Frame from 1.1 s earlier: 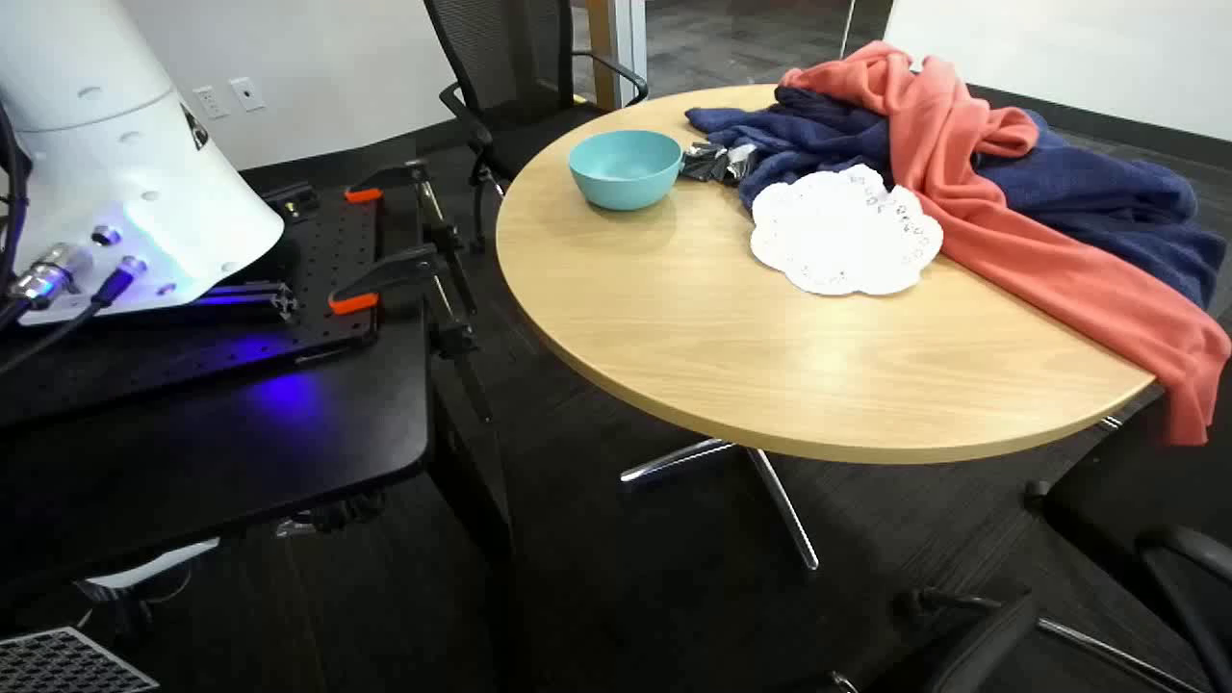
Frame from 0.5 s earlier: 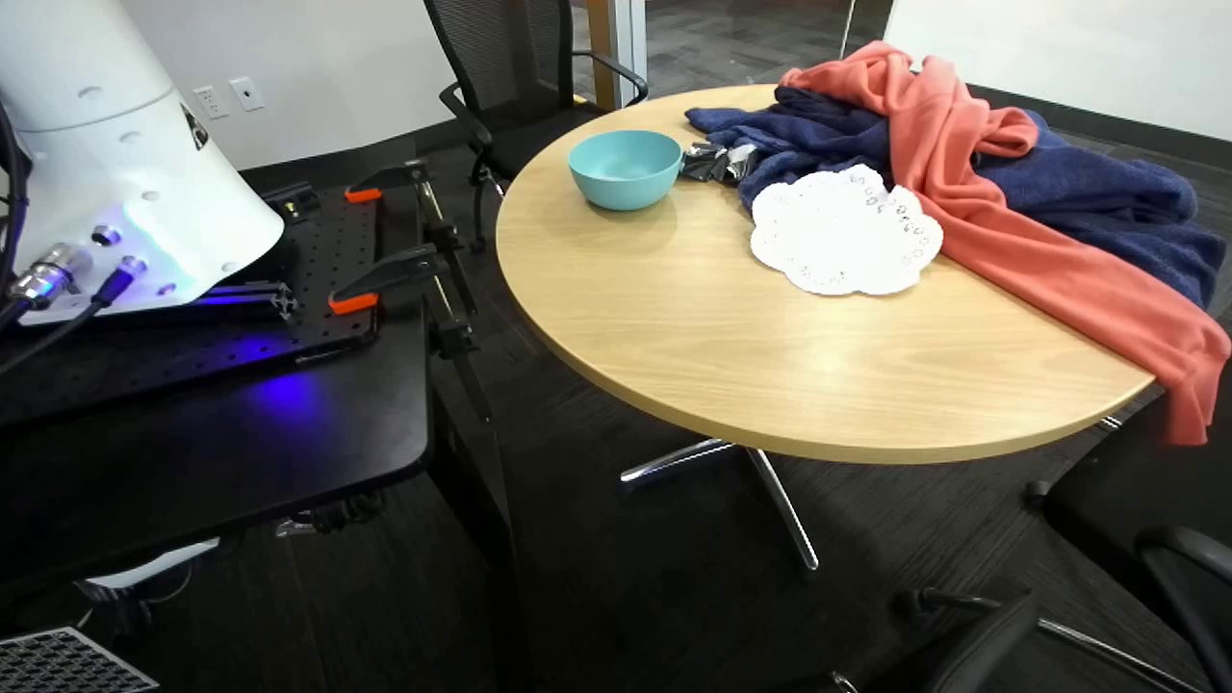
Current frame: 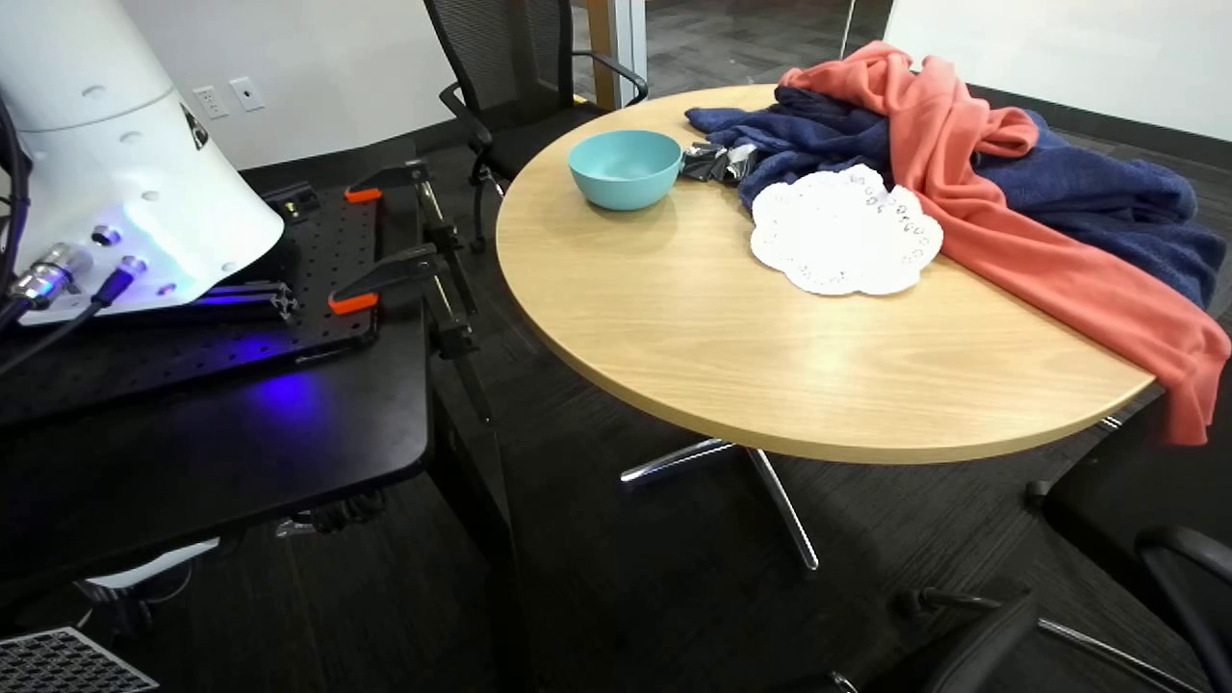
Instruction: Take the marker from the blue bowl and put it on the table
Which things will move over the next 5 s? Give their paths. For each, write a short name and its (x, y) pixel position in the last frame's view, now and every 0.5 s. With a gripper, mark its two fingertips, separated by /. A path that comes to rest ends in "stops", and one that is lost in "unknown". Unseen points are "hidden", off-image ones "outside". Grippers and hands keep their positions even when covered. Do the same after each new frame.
gripper: outside outside outside outside outside (602, 38)/(597, 12) (607, 78)/(604, 50) (615, 118)/(614, 89) (622, 151)/(621, 122) (620, 175)/(620, 146) (617, 189)/(618, 160)

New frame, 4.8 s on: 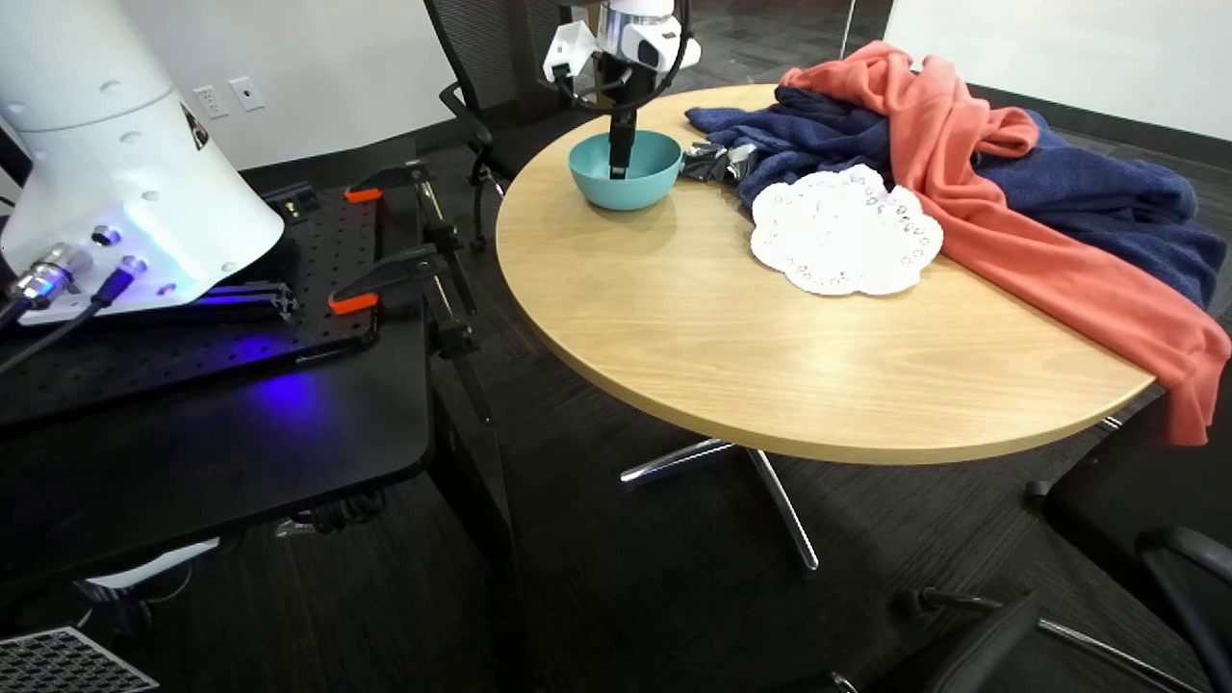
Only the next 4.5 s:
grey marker with black cap: hidden hidden hidden (624, 154) (614, 92) (639, 53) (660, 129) (688, 215) (704, 259) (712, 283)
gripper: (617, 184)/(619, 155) (616, 193)/(617, 172) (618, 190)/(618, 185) (621, 165)/(621, 161) (607, 101)/(606, 98) (635, 63)/(635, 60) (651, 143)/(653, 139) (682, 225)/(684, 220) (703, 258)/(706, 253) (704, 266)/(715, 246)

